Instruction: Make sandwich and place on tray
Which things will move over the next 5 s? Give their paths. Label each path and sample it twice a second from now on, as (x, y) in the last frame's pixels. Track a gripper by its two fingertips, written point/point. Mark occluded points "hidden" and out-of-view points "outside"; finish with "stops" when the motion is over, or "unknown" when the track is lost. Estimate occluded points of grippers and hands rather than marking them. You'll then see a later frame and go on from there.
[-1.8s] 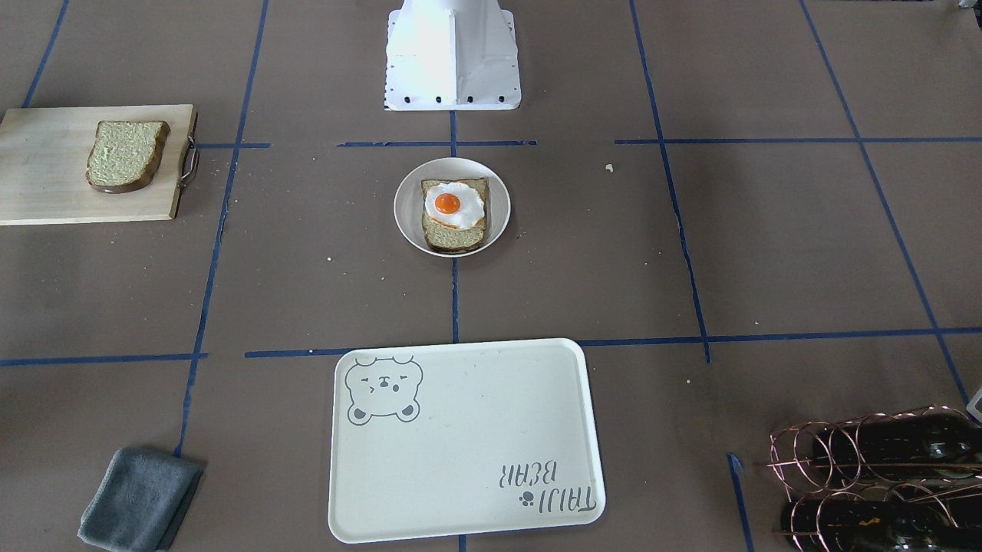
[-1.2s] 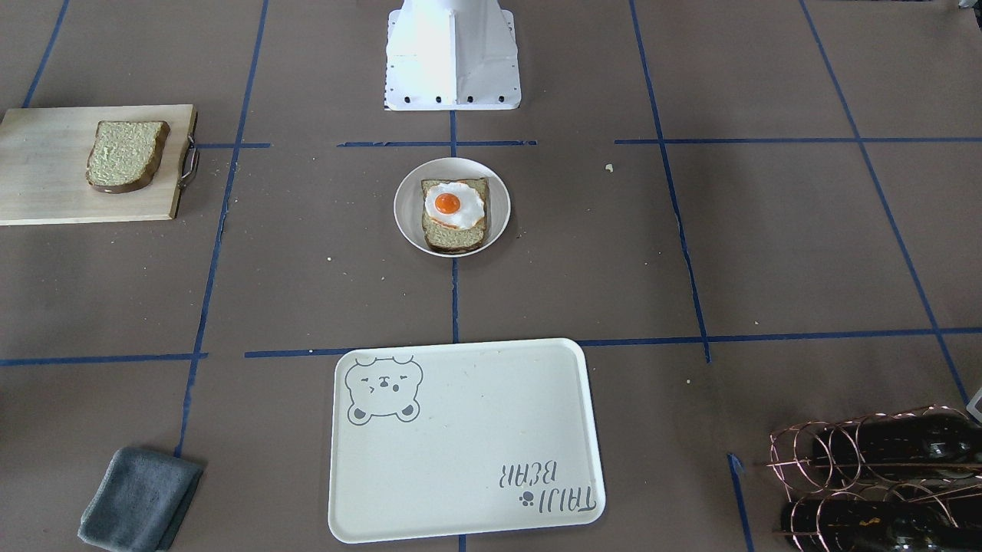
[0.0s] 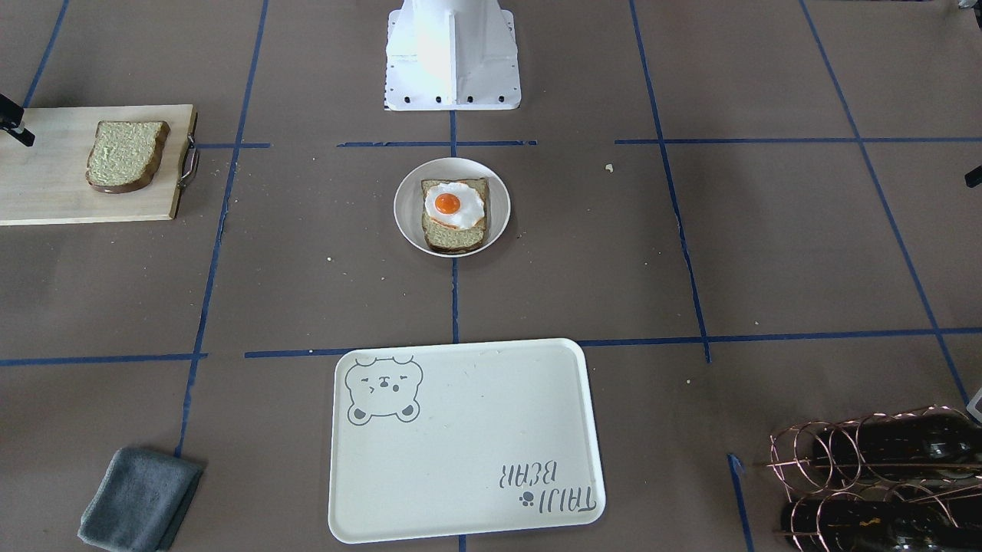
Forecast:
top bread slice: (127, 155) (127, 155) (127, 155) (127, 155) (127, 155) (127, 155) (127, 155) (135, 151) (174, 157) (232, 171) (291, 185)
robot's right gripper: (31, 142)/outside (73, 149)/(27, 160) (110, 153)/(67, 162) (115, 157)/(79, 164) (110, 158)/(83, 163) (105, 159)/(86, 163) (104, 159)/(87, 162) (102, 157)/(99, 158) (116, 149)/(113, 150) (136, 162)/(134, 163) (223, 189)/(221, 190)

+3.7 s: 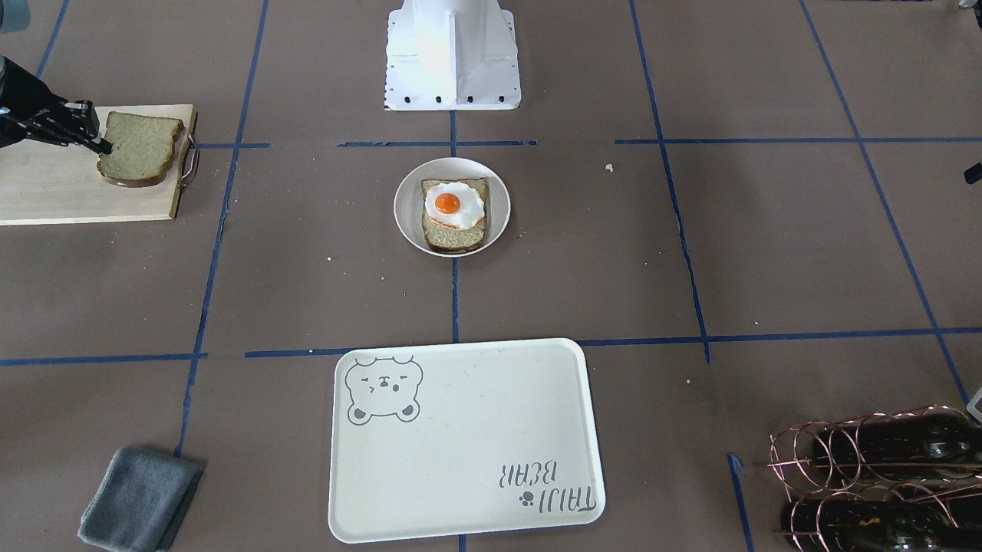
top bread slice: (140, 149) (198, 163) (257, 177) (316, 191) (415, 197) (437, 198) (448, 199) (454, 201) stops
robot's left gripper: outside/(969, 180) outside/(969, 180) outside/(969, 185) outside/(968, 186) outside/(965, 187) outside/(964, 187) outside/(964, 187) outside/(964, 187) outside/(964, 187) (973, 218)/(922, 192) (788, 209)/(748, 183)
robot's right gripper: (109, 151)/(106, 152) (124, 154)/(122, 155) (165, 174)/(163, 175) (277, 194)/(276, 194) (389, 200)/(387, 201) (419, 202)/(417, 202) (422, 202)/(420, 203) (426, 205)/(424, 206) (426, 209)/(424, 209) (434, 199)/(405, 210) (385, 171)/(342, 184)

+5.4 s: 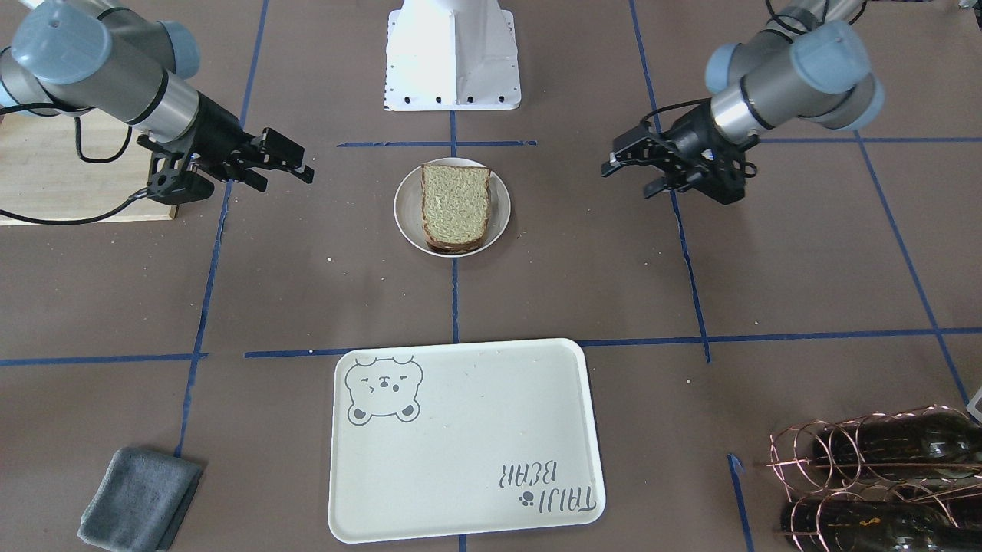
top bread slice: (456, 205) (456, 205) (456, 205) (456, 205) (456, 205) (456, 205) (447, 212) (447, 276) (451, 366) (461, 405) (472, 428)
white round plate: (453, 207) (453, 207) (453, 207) (453, 207) (453, 207) (453, 207) (445, 214) (444, 277) (446, 367) (455, 407) (467, 430)
bottom bread slice: (454, 215) (454, 215) (454, 215) (454, 215) (454, 215) (454, 215) (447, 220) (446, 282) (450, 369) (460, 408) (471, 431)
robot's left gripper: (638, 196)/(599, 175) (554, 202)/(524, 196) (524, 199)/(508, 196) (510, 198)/(495, 197) (503, 210)/(492, 209) (501, 210)/(492, 209) (494, 207)/(491, 207) (464, 221)/(462, 221) (465, 318)/(463, 320) (498, 380)/(497, 382) (501, 387)/(499, 389)
robot's right gripper: (309, 178)/(266, 186) (232, 192)/(189, 200) (218, 194)/(175, 201) (216, 196)/(173, 202) (214, 197)/(172, 203) (213, 196)/(170, 202) (211, 195)/(169, 201) (206, 194)/(164, 199) (193, 187)/(152, 192) (187, 183)/(146, 189) (187, 183)/(145, 189)

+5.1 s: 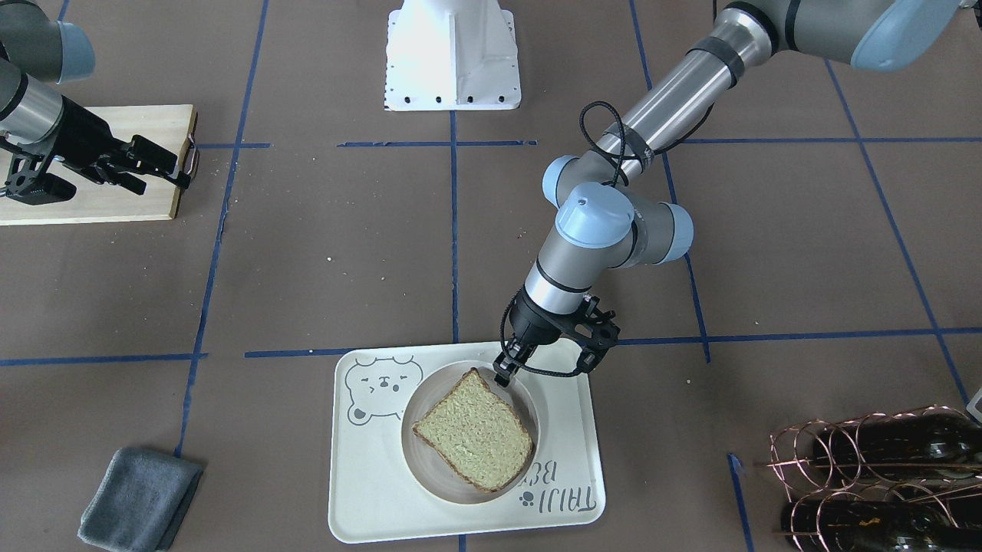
robot's left gripper: (501, 387)/(499, 389) (512, 383)/(500, 395) (600, 338)/(586, 344) (795, 292)/(776, 289) outside/(980, 254) outside outside outside/(980, 183) outside outside outside
robot's right gripper: (187, 183)/(145, 189) (186, 185)/(145, 190) (145, 197)/(103, 204) (55, 224)/(11, 234) outside outside outside outside outside outside outside

